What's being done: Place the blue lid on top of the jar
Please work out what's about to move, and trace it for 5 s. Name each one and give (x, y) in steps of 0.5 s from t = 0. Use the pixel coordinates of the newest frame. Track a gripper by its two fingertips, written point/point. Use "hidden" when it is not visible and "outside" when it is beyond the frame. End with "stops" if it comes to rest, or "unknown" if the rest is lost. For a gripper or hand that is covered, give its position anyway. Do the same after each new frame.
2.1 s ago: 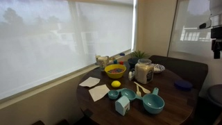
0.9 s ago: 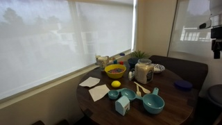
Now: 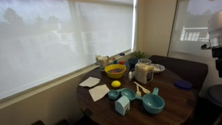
blue lid: (183, 85) (183, 85) (183, 85) (183, 85) (183, 85) (183, 85) (183, 83) (182, 79) (180, 70) (178, 67) (168, 54)
gripper: outside (221, 79)/outside (207, 83)/(208, 82) (195, 86)/(195, 82) (190, 88)/(189, 82) (189, 89)/(188, 85) (188, 84)/(188, 83) (186, 79)/(186, 79) (183, 70)/(183, 70) (183, 69)/(183, 69) (170, 54)/(170, 54)

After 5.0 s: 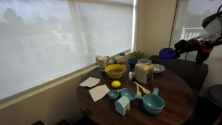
blue lid: (168, 54) (157, 49) (152, 56) (149, 56) (147, 57) (147, 58) (147, 58) (149, 59) (150, 61) (149, 59) (147, 59)
gripper: (170, 54)/(170, 54) (159, 49)/(159, 49) (154, 55)/(154, 55) (151, 55)/(151, 55) (150, 56)/(150, 56) (150, 57)/(150, 57) (150, 57)/(150, 57) (151, 59)/(151, 58) (152, 61)/(152, 60) (150, 59)/(150, 59) (149, 59)/(149, 58)

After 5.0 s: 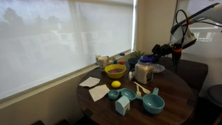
gripper: (149, 59)/(149, 58) (149, 60)/(149, 59) (149, 61)/(149, 57) (149, 61)/(149, 51) (150, 61)/(150, 50) (150, 60)/(150, 49) (150, 60)/(150, 49) (150, 59)/(150, 48) (151, 60)/(151, 49) stops

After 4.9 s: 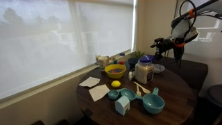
gripper: (152, 61)/(152, 49) (154, 62)/(153, 50) (155, 63)/(153, 52) (155, 64)/(153, 53) (155, 65)/(153, 53) (154, 65)/(152, 53) (153, 64)/(151, 52) (153, 64)/(150, 53) (152, 64)/(149, 53) stops

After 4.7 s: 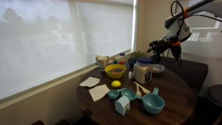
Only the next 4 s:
gripper: (152, 65)/(149, 54) (153, 65)/(149, 55) (155, 64)/(151, 54) (159, 55)/(157, 46) (159, 51)/(158, 42) (164, 50)/(163, 44) (166, 43)/(167, 41) (163, 36)/(161, 35) (161, 32)/(159, 32)

